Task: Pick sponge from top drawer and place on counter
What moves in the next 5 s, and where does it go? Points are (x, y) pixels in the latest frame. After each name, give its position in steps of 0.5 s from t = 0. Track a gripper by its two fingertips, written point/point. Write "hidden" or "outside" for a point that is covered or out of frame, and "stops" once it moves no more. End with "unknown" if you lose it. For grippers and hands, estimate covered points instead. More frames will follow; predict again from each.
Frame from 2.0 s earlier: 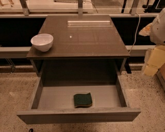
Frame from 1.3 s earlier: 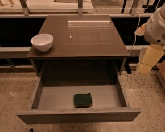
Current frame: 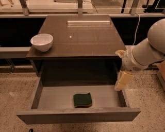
green and yellow sponge: (83, 100) (83, 100) (83, 100) (83, 100) (83, 100) (83, 100) (83, 100) (83, 100) (83, 100) (83, 99) (82, 96)
robot gripper: (116, 89)/(115, 53) (115, 91)/(114, 54) (111, 94)/(109, 60) (105, 98)/(102, 66) (98, 97)/(96, 74) (92, 97)/(90, 81) (89, 102)/(87, 85) (88, 105)/(87, 88) (87, 107)/(86, 90) (85, 105)/(84, 90) (84, 101)/(83, 88)

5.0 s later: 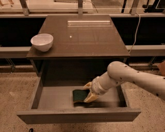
green and yellow sponge: (82, 96) (84, 90) (86, 81) (88, 70) (89, 60) (85, 51) (82, 45) (81, 44) (81, 44) (82, 44) (82, 46)
robot gripper: (84, 101)/(83, 88) (87, 96)/(85, 83) (89, 87)/(87, 73) (91, 77)/(90, 62) (93, 66)/(92, 52) (87, 57)/(88, 44) (83, 50)/(86, 39) (82, 48)/(85, 38) (83, 47)/(86, 38) (83, 47)/(86, 38) (82, 51)/(87, 33)

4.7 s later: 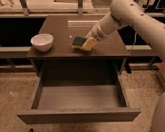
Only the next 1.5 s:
green and yellow sponge: (82, 44) (83, 47) stops
robot gripper: (82, 47)/(86, 38) (82, 52)/(88, 31) (85, 53)/(91, 26) (88, 52)/(94, 23)

